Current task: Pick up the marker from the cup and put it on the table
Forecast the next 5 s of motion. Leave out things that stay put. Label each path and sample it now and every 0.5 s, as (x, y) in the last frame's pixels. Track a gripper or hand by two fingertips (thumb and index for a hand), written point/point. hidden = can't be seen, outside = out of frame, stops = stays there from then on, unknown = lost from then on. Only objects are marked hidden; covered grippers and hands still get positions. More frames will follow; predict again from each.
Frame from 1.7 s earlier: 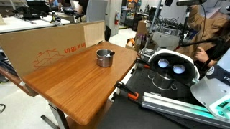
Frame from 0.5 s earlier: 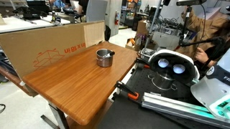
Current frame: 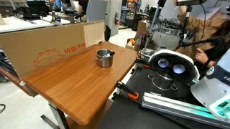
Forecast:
white marker with black cap: (107, 56) (107, 56) (107, 56) (107, 56) (107, 56) (107, 56) (107, 56) (106, 55) (106, 55) (106, 48) (106, 36)
white VR controller: hidden (167, 2) (161, 9) (157, 17) (155, 23) (155, 27) (155, 28) (155, 28) (155, 26) (157, 20) (159, 13)
human hand on the left: (176, 0)/(174, 1) (166, 2)/(163, 3) (160, 10)/(156, 11) (156, 18)/(152, 19) (155, 25)/(150, 26) (155, 28)/(151, 30) (156, 29)/(151, 30) (156, 29)/(151, 30) (156, 26)/(151, 28) (157, 21)/(153, 23) (159, 14)/(155, 16)
gripper: (159, 5)/(160, 7) (150, 8)/(150, 10) (138, 17)/(135, 18) (126, 27)/(119, 29) (119, 37)/(111, 41) (116, 44)/(107, 49) (117, 50)/(109, 55) (115, 52)/(111, 55) (115, 52)/(113, 54) (113, 49)/(111, 51) (111, 37)/(109, 38)

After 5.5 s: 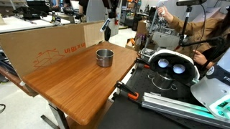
white marker with black cap: (106, 24) (107, 18) (103, 22) (103, 30) (103, 37) (104, 41) (104, 45) stops
white VR controller: (161, 6) (157, 13) (156, 21) (157, 28) (158, 34) (158, 38) (158, 41) (158, 40) (158, 38) (162, 30) (165, 23)
human hand on the left: (162, 6)/(157, 9) (158, 14)/(153, 16) (157, 22)/(152, 23) (158, 28)/(153, 30) (159, 34)/(154, 36) (159, 38)/(155, 41) (159, 41)/(155, 44) (159, 40)/(154, 42) (160, 37)/(155, 40) (163, 30)/(158, 33) (166, 23)/(161, 26)
gripper: (113, 18)/(111, 18) (115, 12)/(113, 12) (109, 18)/(108, 18) (108, 26)/(107, 27) (107, 35)/(106, 36) (109, 42)/(107, 43) (110, 46)/(109, 47) (111, 46)/(108, 48) (111, 42)/(106, 47) (111, 42)/(105, 47) (114, 37)/(108, 42)

